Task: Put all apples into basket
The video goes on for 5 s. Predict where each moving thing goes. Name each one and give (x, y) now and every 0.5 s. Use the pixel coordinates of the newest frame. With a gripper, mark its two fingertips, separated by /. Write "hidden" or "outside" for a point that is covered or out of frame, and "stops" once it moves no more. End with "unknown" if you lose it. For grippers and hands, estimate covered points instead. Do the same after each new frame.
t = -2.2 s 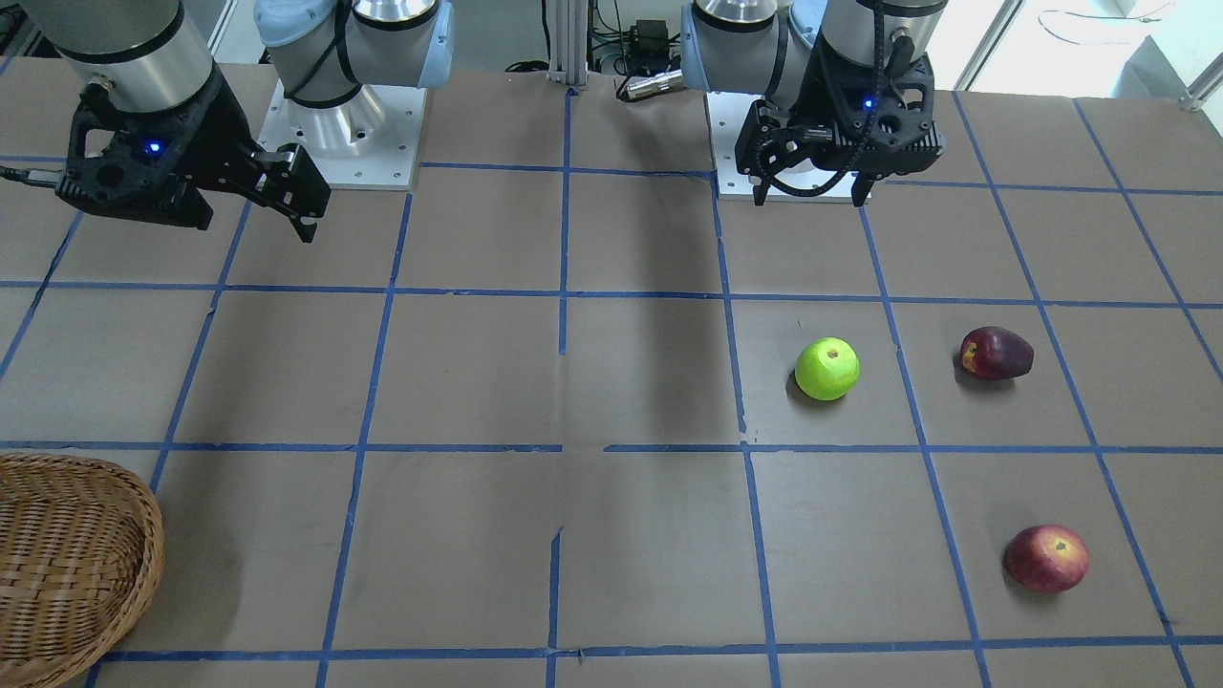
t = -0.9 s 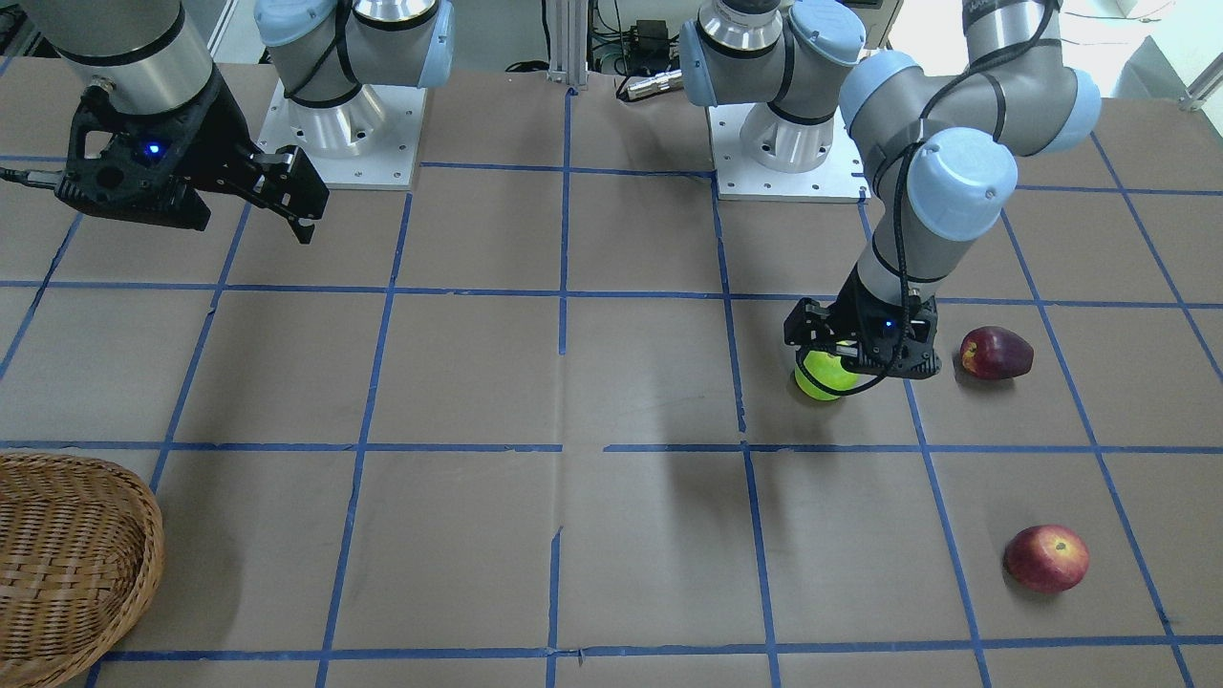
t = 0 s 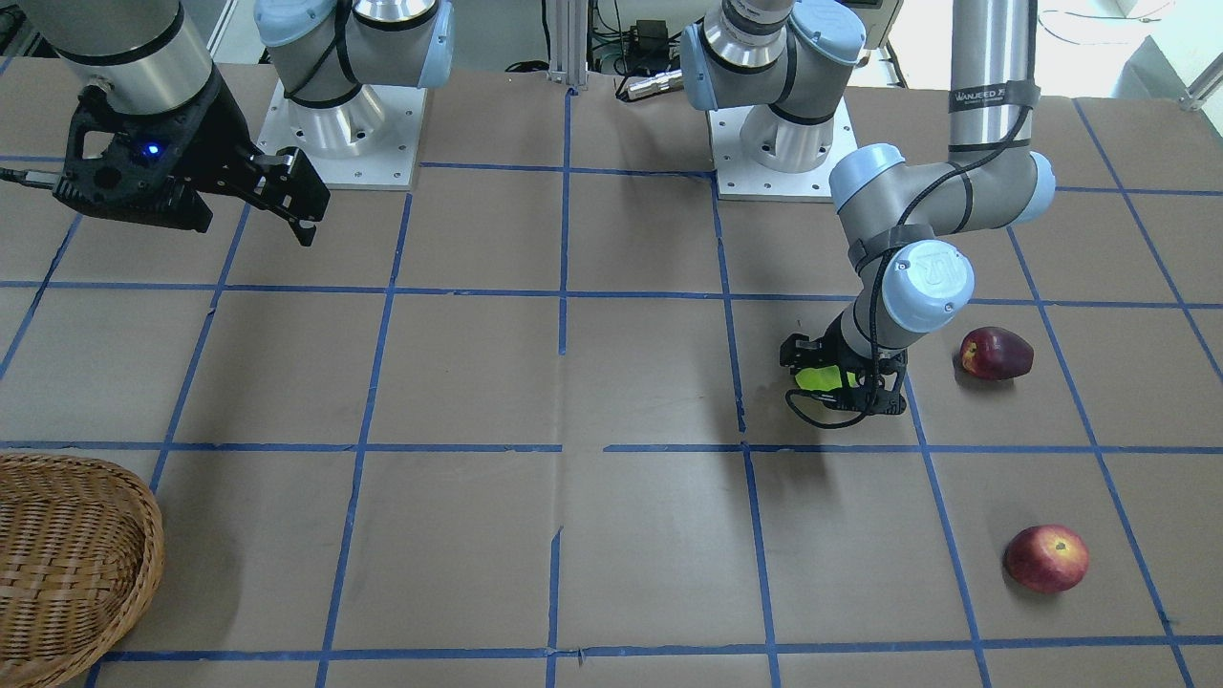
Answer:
green apple: (827, 369) (738, 393) (648, 417) (601, 432) (573, 444) (564, 447) (564, 447) (564, 447) (564, 447) (535, 453) (491, 461)
dark purple apple: (996, 354) (996, 354) (996, 354) (996, 354) (996, 354) (996, 354) (996, 354) (996, 354) (996, 354) (985, 357) (969, 361)
robot's left gripper: (852, 373)/(792, 368) (839, 374)/(785, 382) (699, 396)/(646, 422) (592, 426)/(546, 461) (609, 426)/(553, 463) (797, 405)/(726, 427) (984, 376)/(907, 368) (1054, 358)/(989, 334) (1044, 358)/(984, 336) (1028, 367)/(972, 346) (1023, 369)/(970, 353)
robot's right gripper: (308, 240)/(213, 227) (307, 241)/(212, 228) (307, 242)/(212, 229) (306, 241)/(210, 228) (309, 252)/(215, 239) (378, 299)/(288, 292) (523, 350)/(442, 348) (570, 406)/(496, 407) (591, 435)/(519, 438) (594, 446)/(525, 448) (586, 452)/(525, 453)

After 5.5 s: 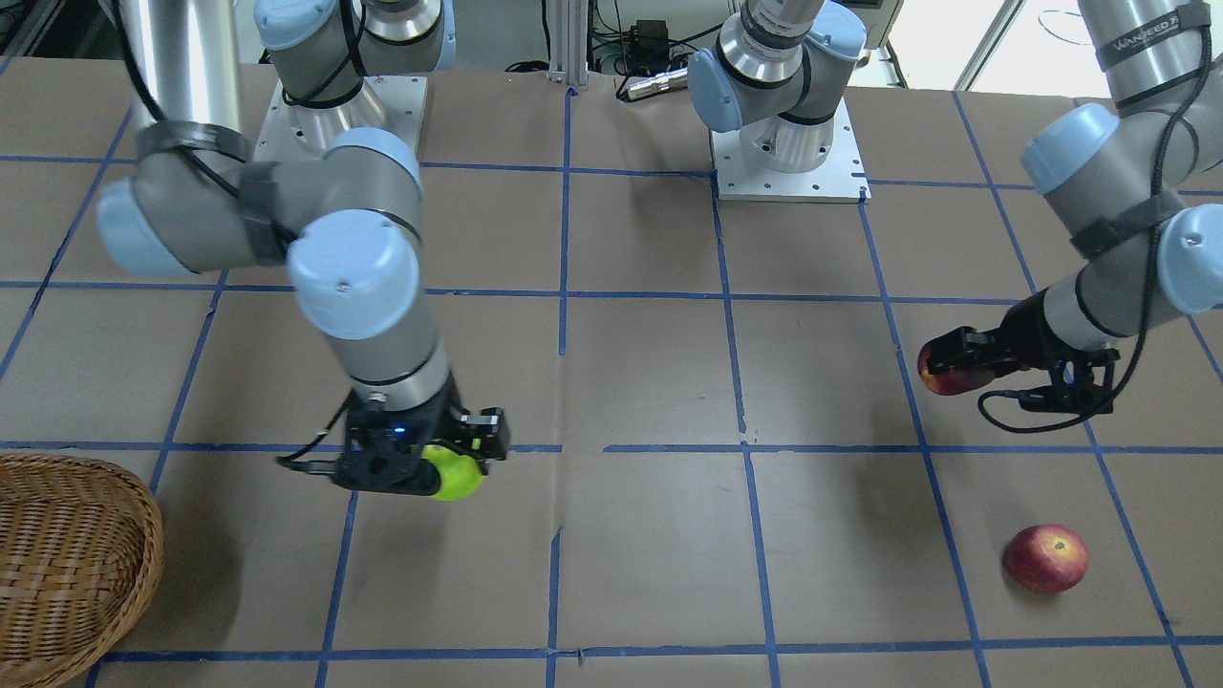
green apple: (451, 468) (188, 468) hidden hidden hidden hidden hidden hidden hidden hidden hidden
dark purple apple: (954, 365) (758, 401) (651, 420) (611, 427) (572, 434) (560, 436) stops
red apple: (1045, 558) (1045, 558) (1045, 558) (1045, 558) (1045, 558) (1045, 558) (1045, 558) (1045, 558) (1022, 529) (979, 473) (901, 424)
robot's left gripper: (987, 371)/(929, 369) (804, 394)/(742, 409) (620, 416)/(561, 437) (602, 413)/(538, 435) (731, 428)/(658, 444) (988, 507)/(906, 501) (1109, 549)/(1028, 528) (1088, 563)/(1014, 541) (1069, 560)/(1003, 542) (1022, 493)/(968, 488) (911, 395)/(859, 402)
robot's right gripper: (489, 465)/(420, 461) (233, 477)/(154, 474) (38, 472)/outside outside outside (11, 497)/outside (325, 455)/(239, 443) (547, 441)/(476, 410) (601, 442)/(542, 401) (597, 441)/(543, 397) (587, 446)/(536, 402)

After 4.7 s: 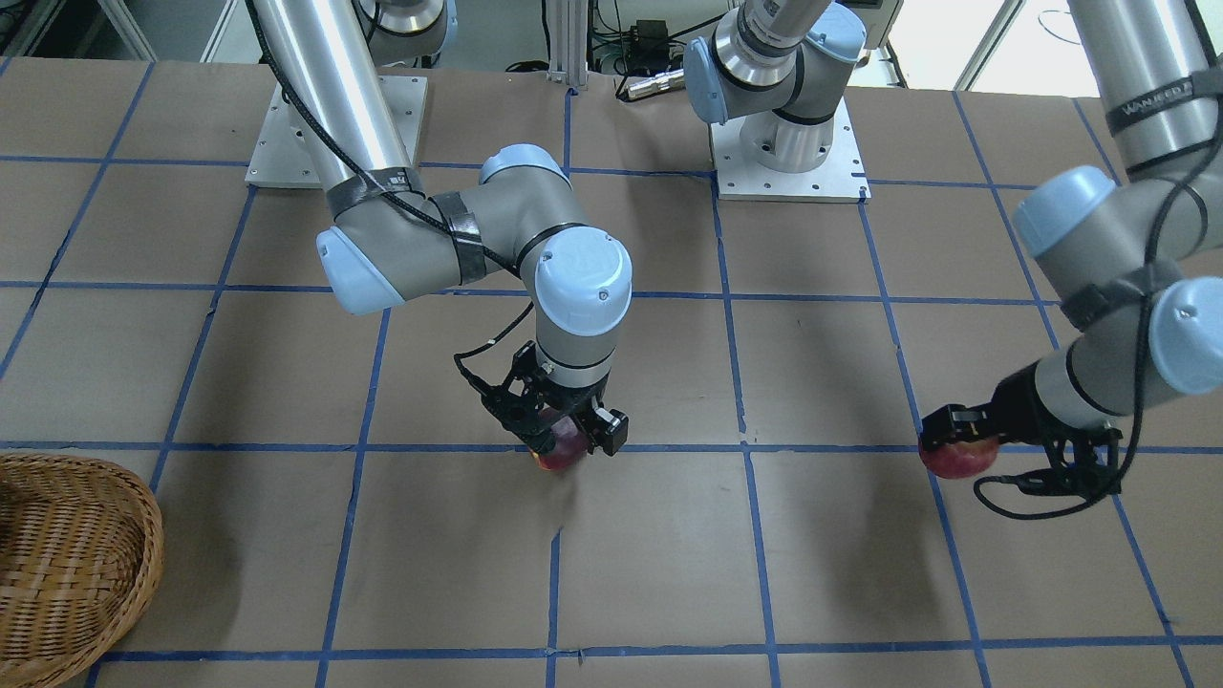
dark purple apple: (560, 436) (550, 447) (479, 463) (249, 490) (135, 512) (43, 532) (5, 561) stops
red apple: (957, 445) (847, 403) (735, 379) (622, 403) (588, 413) (569, 421) stops
robot's left gripper: (976, 442)/(923, 443) (844, 370)/(793, 380) (767, 361)/(717, 376) (635, 387)/(590, 410) (588, 403)/(537, 427) (612, 348)/(543, 370) (756, 215)/(672, 219) (889, 203)/(801, 198) (883, 212)/(793, 212) (876, 220)/(784, 220) (876, 219)/(785, 219)
robot's right gripper: (592, 443)/(539, 399) (583, 449)/(536, 409) (533, 477)/(490, 439) (300, 507)/(244, 471) (78, 496)/(10, 475) (17, 533)/outside (12, 566)/outside (108, 524)/(18, 507) (385, 445)/(304, 425) (538, 406)/(466, 387) (581, 428)/(513, 414)

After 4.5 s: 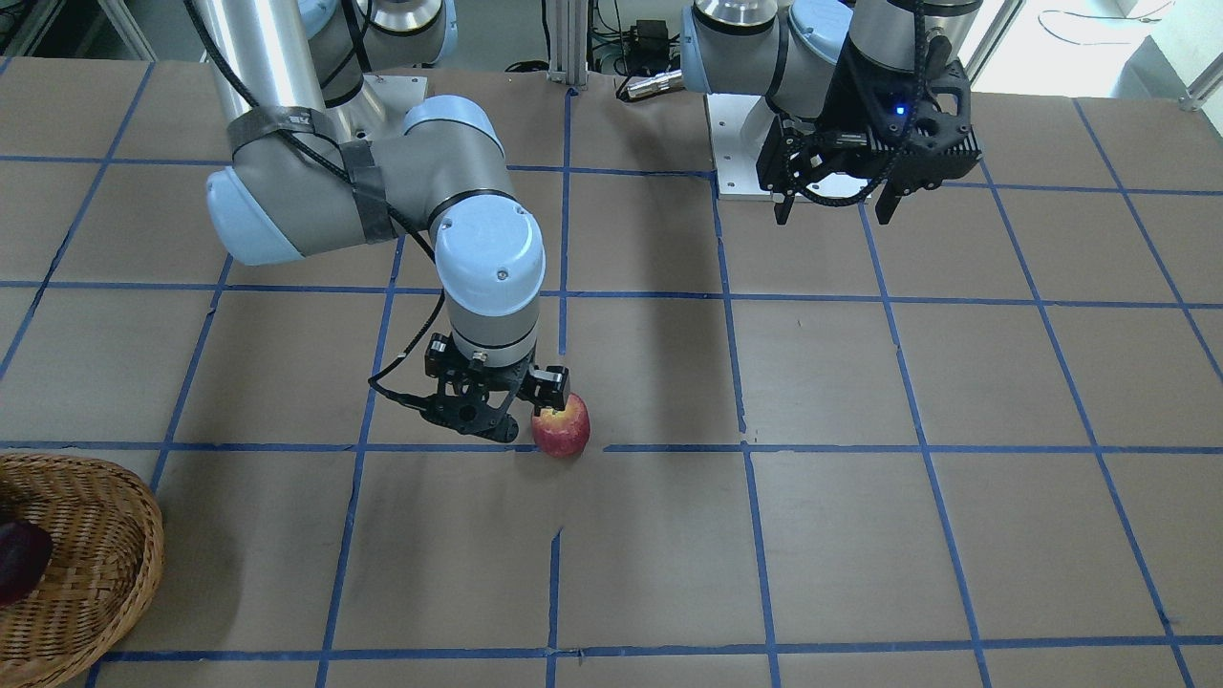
red apple: (560, 424) (560, 424) (553, 427) (530, 436) (507, 445) (262, 477) (73, 507) (69, 530) (70, 550) stops
robot's right gripper: (531, 408)/(459, 387) (580, 426)/(511, 411) (589, 435)/(524, 422) (589, 427)/(534, 416) (541, 449)/(485, 433) (278, 499)/(216, 475) (108, 525)/(41, 507) (109, 550)/(44, 535) (92, 555)/(10, 535) (90, 437)/outside (246, 253)/(146, 241)

